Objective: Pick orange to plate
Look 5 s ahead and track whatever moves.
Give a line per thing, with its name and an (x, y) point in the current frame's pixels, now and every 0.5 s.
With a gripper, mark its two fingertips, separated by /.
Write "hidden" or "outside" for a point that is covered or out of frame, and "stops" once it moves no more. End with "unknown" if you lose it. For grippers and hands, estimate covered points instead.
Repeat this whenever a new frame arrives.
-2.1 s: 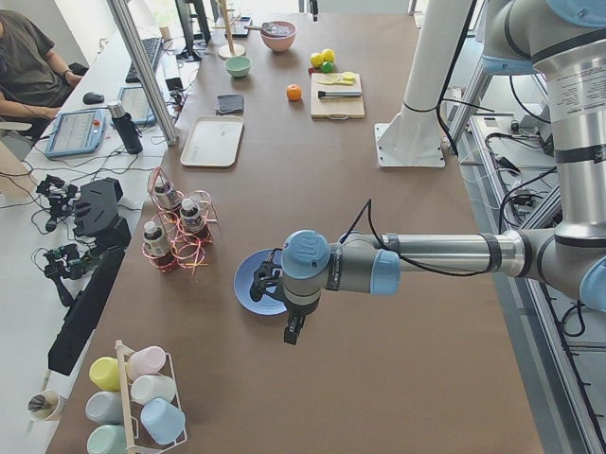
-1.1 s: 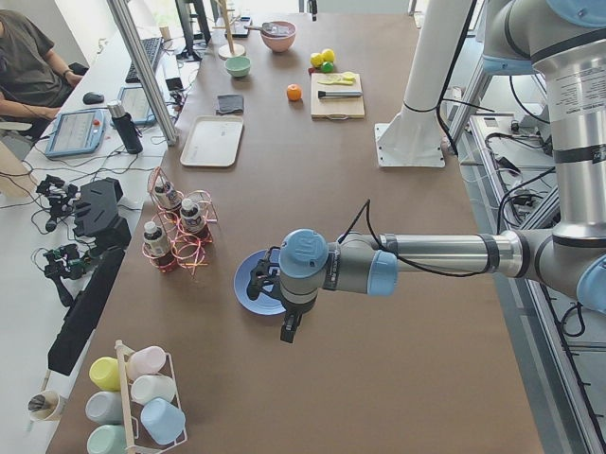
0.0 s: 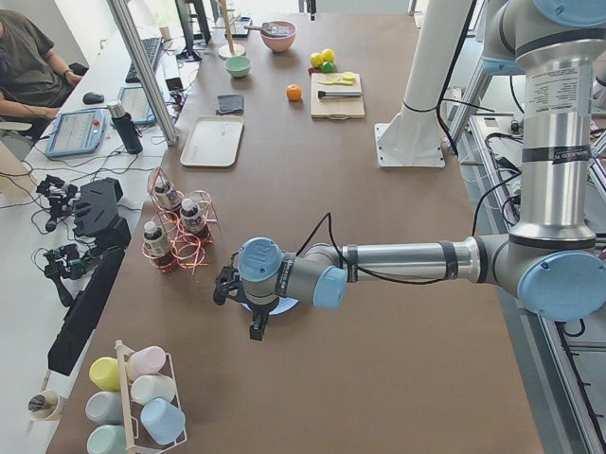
blue plate: (268, 282) (268, 282) (268, 282) (269, 281) (271, 279) (275, 241) (280, 197) (289, 163) (306, 147) (316, 138) (317, 138)
left gripper: (256, 340)/(258, 332) (258, 336)/(259, 326) (259, 332)/(261, 320) (260, 328)/(262, 316) (260, 323)/(262, 314) (273, 279)/(274, 271) (288, 227)/(288, 220) (304, 187)/(304, 180) (321, 167)/(321, 161) (332, 155)/(332, 149) (332, 155)/(332, 149)
right gripper: (312, 20)/(312, 17) (313, 20)/(312, 17) (313, 21)/(312, 18) (313, 21)/(312, 18) (313, 22)/(312, 19) (308, 29)/(308, 26) (302, 38)/(302, 34) (298, 52)/(298, 48) (296, 77)/(296, 72) (294, 93)/(294, 87) (293, 94)/(293, 88)

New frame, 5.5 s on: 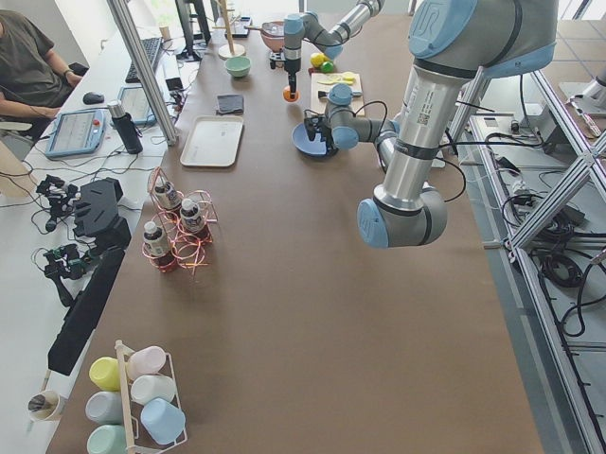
orange: (291, 94) (307, 109) (322, 124) (323, 128) (324, 132) stops
left gripper: (332, 155)/(332, 149) (316, 175)/(317, 169) (301, 193)/(303, 188) (300, 195)/(302, 191) (299, 198)/(301, 193) (298, 198)/(300, 194) (298, 198)/(300, 193) (295, 218)/(297, 212) (289, 249)/(291, 243) (290, 277)/(291, 270) (298, 300)/(299, 293)
right gripper: (293, 96)/(293, 90) (308, 111)/(308, 105) (323, 125)/(323, 118) (325, 129)/(325, 123) (327, 133)/(327, 127) (326, 134)/(326, 127) (323, 131)/(323, 124) (313, 106)/(312, 100) (298, 69)/(297, 63) (293, 42)/(292, 38) (301, 30)/(300, 26)

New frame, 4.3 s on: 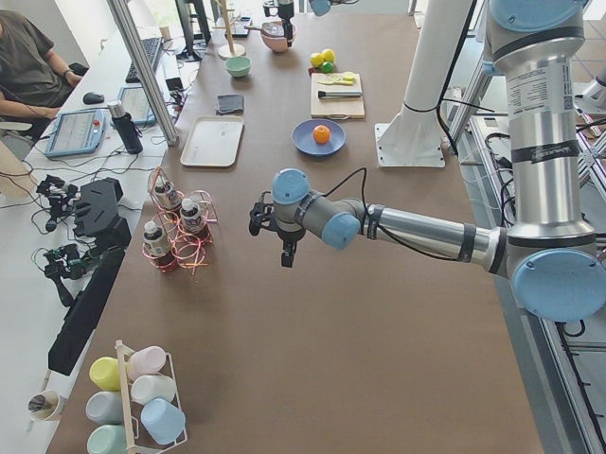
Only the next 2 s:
left gripper: (286, 267)/(288, 260) (295, 290)/(296, 283) (303, 314)/(304, 306) (304, 320)/(306, 313) (304, 322)/(306, 314)
right gripper: (290, 47)/(289, 43) (298, 35)/(297, 31) (306, 22)/(305, 19) stops

